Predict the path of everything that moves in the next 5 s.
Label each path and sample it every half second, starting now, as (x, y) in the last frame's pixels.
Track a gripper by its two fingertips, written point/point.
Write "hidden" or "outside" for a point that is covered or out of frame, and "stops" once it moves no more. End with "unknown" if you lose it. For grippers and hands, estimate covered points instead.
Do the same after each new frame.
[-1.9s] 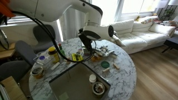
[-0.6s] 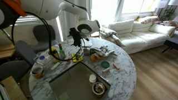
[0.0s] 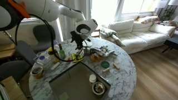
gripper: (76, 50)/(72, 43) (78, 50)/(74, 44) (80, 53)/(76, 47) (79, 56)/(75, 50) (78, 57)/(75, 51) (79, 57)/(76, 53) (78, 56)/(77, 55) (78, 55)/(78, 55) (77, 50)/(77, 50) (75, 51)/(74, 50) (74, 55)/(72, 50)

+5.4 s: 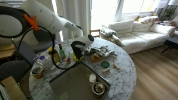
gripper: (78, 57)/(75, 50) (79, 56)/(76, 50) (79, 55)/(76, 49) (78, 54)/(75, 48) (77, 54)/(76, 51) (77, 52)/(77, 52) (78, 48)/(78, 48) (78, 42)/(78, 42) (78, 41)/(78, 41) (80, 35)/(80, 34) (79, 30)/(79, 30)

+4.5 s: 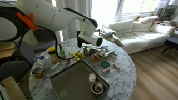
small beige carton: hidden hidden (77, 27) (74, 26) (72, 29) (70, 35) (69, 38) (70, 39) (70, 40) (69, 43) (69, 44)
gripper: (80, 34)/(80, 34) (79, 30)/(79, 30) (77, 28)/(77, 28) (74, 26)/(74, 26) (70, 24)/(70, 24) (69, 33)/(69, 33) (69, 36)/(69, 36) (69, 36)/(69, 36) (69, 38)/(69, 37) (68, 40)/(68, 40) (68, 40)/(68, 40)

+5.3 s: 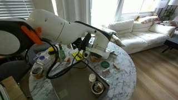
small beige carton: (69, 44) (72, 46) (73, 50) (73, 53) (73, 54) (73, 55) (73, 57) stops
gripper: (69, 41)/(69, 41) (72, 42)/(72, 42) (73, 46)/(74, 46) (73, 51)/(73, 51) (73, 51)/(73, 51) (73, 53)/(73, 53) (73, 54)/(73, 54) (73, 56)/(73, 56) (73, 57)/(73, 57) (74, 57)/(74, 57) (75, 56)/(75, 56)

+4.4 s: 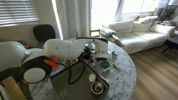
gripper: (73, 57)/(73, 57) (75, 56)/(75, 56) (74, 57)/(76, 55) (76, 59)/(80, 55) (77, 59)/(81, 56) (78, 59)/(83, 56) (82, 57)/(87, 54) (85, 52)/(88, 49) (86, 47)/(87, 42) (88, 43)/(89, 38) (90, 40)/(90, 34)

